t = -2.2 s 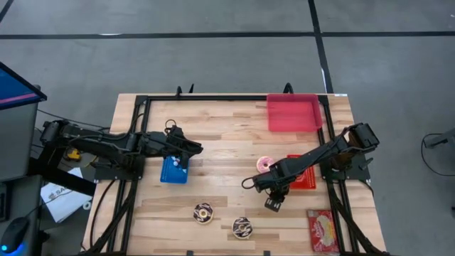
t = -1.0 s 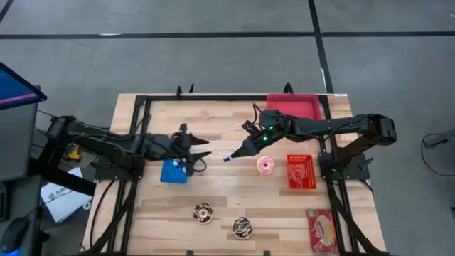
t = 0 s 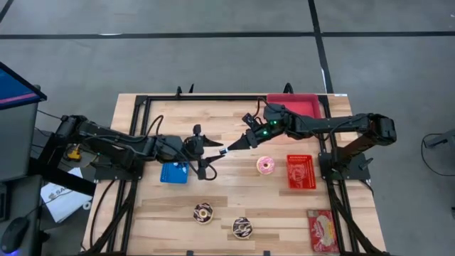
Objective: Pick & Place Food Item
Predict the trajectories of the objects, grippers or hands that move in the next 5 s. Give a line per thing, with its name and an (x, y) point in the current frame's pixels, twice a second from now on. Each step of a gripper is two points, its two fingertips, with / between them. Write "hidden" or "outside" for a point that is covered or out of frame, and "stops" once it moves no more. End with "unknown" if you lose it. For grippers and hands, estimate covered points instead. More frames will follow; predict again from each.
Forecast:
small blue and white bottle: (223, 151) (223, 149) (223, 149) (223, 148) (223, 147) (223, 147) (222, 148) (206, 157) (182, 169) (178, 166) hidden
robot's left gripper: (224, 145)/(225, 155) (224, 146)/(225, 153) (224, 146)/(225, 152) (225, 145)/(226, 151) (225, 145)/(226, 150) (225, 145)/(226, 149) (224, 145)/(225, 149) (205, 154)/(206, 158) (176, 158)/(178, 160) (175, 168)/(177, 170) (177, 168)/(180, 170)
robot's right gripper: (228, 149)/(228, 149) (228, 147)/(228, 147) (228, 147)/(228, 147) (227, 147)/(227, 147) (227, 147)/(227, 146) (227, 145)/(227, 145) (225, 140)/(225, 139) (225, 137)/(226, 137) (226, 140)/(227, 139) stops

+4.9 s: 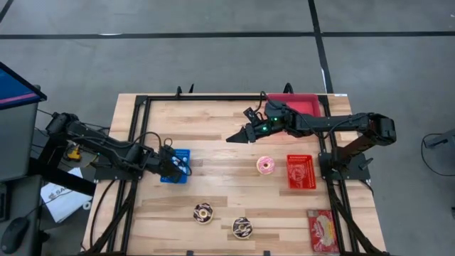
robot's left gripper: (177, 169)/(179, 171) (177, 166)/(180, 168) (178, 165)/(182, 167) (189, 148)/(192, 152) (187, 127)/(189, 132) (184, 119)/(186, 128) (184, 118)/(187, 128) (188, 122)/(191, 132) stops
robot's right gripper: (226, 141)/(227, 140) (227, 142)/(228, 142) (228, 144)/(230, 143) (236, 151)/(239, 150) (263, 158)/(269, 154) (274, 169)/(277, 162) (266, 168)/(268, 158) (268, 163)/(269, 151) (268, 163)/(269, 152) (265, 163)/(267, 152) (264, 167)/(265, 157)

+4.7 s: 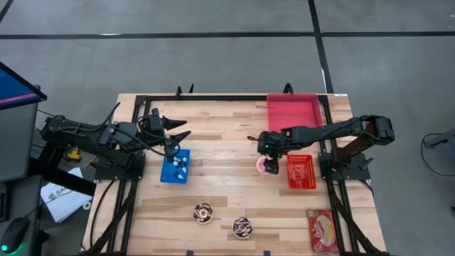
pink donut: (266, 165) (266, 165) (266, 165) (266, 165) (267, 162) (283, 159) (296, 163) (301, 159) (300, 154) (300, 156) (299, 160)
robot's left gripper: (188, 121)/(191, 130) (188, 122)/(191, 131) (188, 122)/(191, 130) (187, 121)/(191, 130) (187, 121)/(191, 129) (187, 120)/(191, 128) (186, 119)/(190, 127) (194, 121)/(198, 129) (199, 122)/(203, 131) stops
robot's right gripper: (263, 163)/(265, 152) (264, 168)/(265, 158) (264, 163)/(266, 153) (264, 164)/(266, 154) (263, 160)/(264, 156) (283, 159)/(285, 155) (297, 159)/(299, 155) (303, 158)/(305, 155) (301, 153)/(304, 151) (302, 156)/(305, 154) (301, 158)/(305, 155)

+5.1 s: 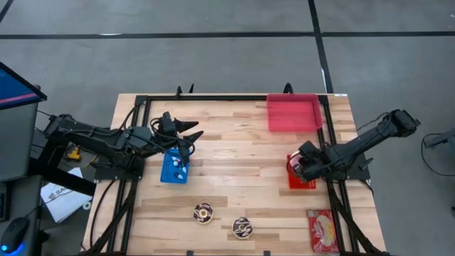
robot's left gripper: (199, 122)/(203, 130) (199, 123)/(203, 131) (199, 124)/(203, 132) (199, 124)/(204, 133) (201, 130)/(204, 139) (202, 145)/(204, 155) (199, 157)/(201, 168) (198, 161)/(199, 173) (197, 162)/(199, 173) (196, 159)/(198, 171) (194, 157)/(196, 168)
robot's right gripper: (300, 159)/(305, 156) (301, 162)/(306, 157) (299, 162)/(306, 156) (274, 174)/(279, 169) (270, 209)/(272, 203) (258, 217)/(259, 207) (246, 232)/(246, 217) (239, 232)/(239, 217) (239, 226)/(240, 212) stops

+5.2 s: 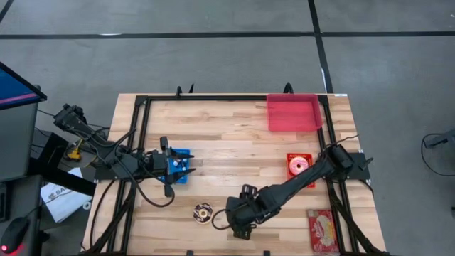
chocolate striped donut: hidden hidden hidden hidden hidden hidden hidden hidden hidden (275, 178) (296, 164)
robot's right gripper: (236, 222)/(239, 208) (242, 220)/(244, 205) (242, 224)/(245, 211) (244, 227)/(248, 214) (240, 228)/(243, 215) (242, 229)/(245, 216) (242, 225)/(245, 216) (239, 216)/(241, 213) (262, 187)/(266, 182) (287, 166)/(294, 164) (301, 165)/(310, 166)

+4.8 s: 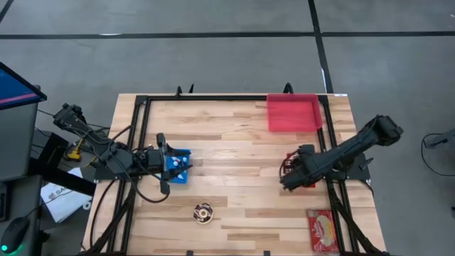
robot's left gripper: (191, 154)/(193, 165) (191, 153)/(193, 165) (191, 153)/(193, 164) (190, 156)/(192, 167) (181, 166)/(182, 177) (179, 186)/(178, 196) (198, 204)/(195, 218) (207, 201)/(206, 213) stops
robot's right gripper: (300, 164)/(308, 164) (299, 167)/(310, 167) (302, 166)/(314, 166) (256, 185)/(266, 184) (220, 203)/(230, 198) (229, 204)/(240, 199) (242, 213)/(253, 208) (247, 218)/(258, 214) (247, 219)/(258, 214) (245, 216)/(257, 212) (243, 213)/(254, 209)

